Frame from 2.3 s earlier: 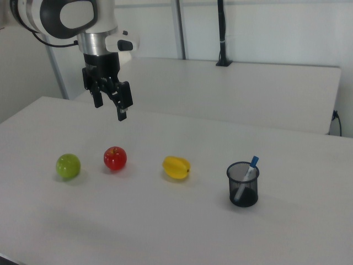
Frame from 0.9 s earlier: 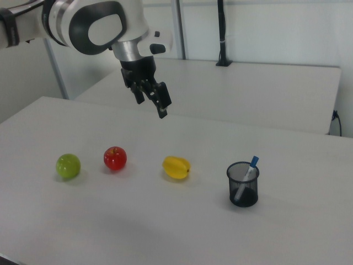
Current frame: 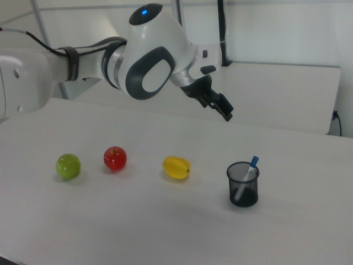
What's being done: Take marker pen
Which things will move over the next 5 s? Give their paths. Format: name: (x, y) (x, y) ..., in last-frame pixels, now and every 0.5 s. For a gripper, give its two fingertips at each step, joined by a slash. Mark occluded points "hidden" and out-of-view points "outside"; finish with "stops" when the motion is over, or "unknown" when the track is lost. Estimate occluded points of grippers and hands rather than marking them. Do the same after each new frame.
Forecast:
gripper: (228, 117)/(207, 106) (251, 130)/(229, 121) (253, 139)/(231, 134) (262, 150)/(240, 145) (271, 157)/(250, 151) (269, 156)/(255, 153) (267, 156)/(254, 153) (264, 159)/(251, 156) (264, 160)/(252, 157) (264, 158)/(252, 156) (268, 151)/(254, 147)

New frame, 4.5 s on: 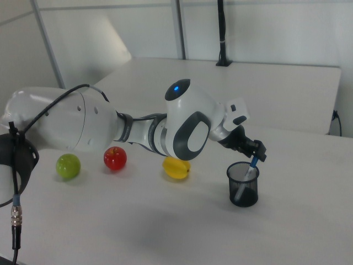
blue and white marker pen: (246, 179) (246, 179) (246, 179) (246, 179) (246, 179) (247, 179) (248, 177) (249, 175) (250, 171) (254, 160) (231, 154)
gripper: (264, 158)/(252, 155) (268, 151)/(254, 147) (263, 162)/(251, 154) (261, 161)/(253, 156) (260, 161)/(254, 158) (260, 161)/(255, 159) (260, 161)/(256, 159) (262, 158)/(258, 156) (263, 153)/(258, 150) (266, 141)/(261, 139) (266, 119)/(261, 116)

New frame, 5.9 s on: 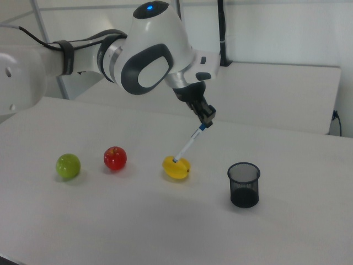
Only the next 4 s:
blue and white marker pen: (190, 143) (151, 158) (112, 172) (94, 184) (99, 192) (105, 200) (108, 205) stops
gripper: (211, 125)/(207, 122) (163, 136)/(159, 134) (115, 155)/(111, 153) (118, 180)/(114, 178) (124, 191)/(120, 189) (127, 191)/(113, 185) (141, 166)/(123, 157) (149, 140)/(130, 130) (148, 133)/(127, 123)

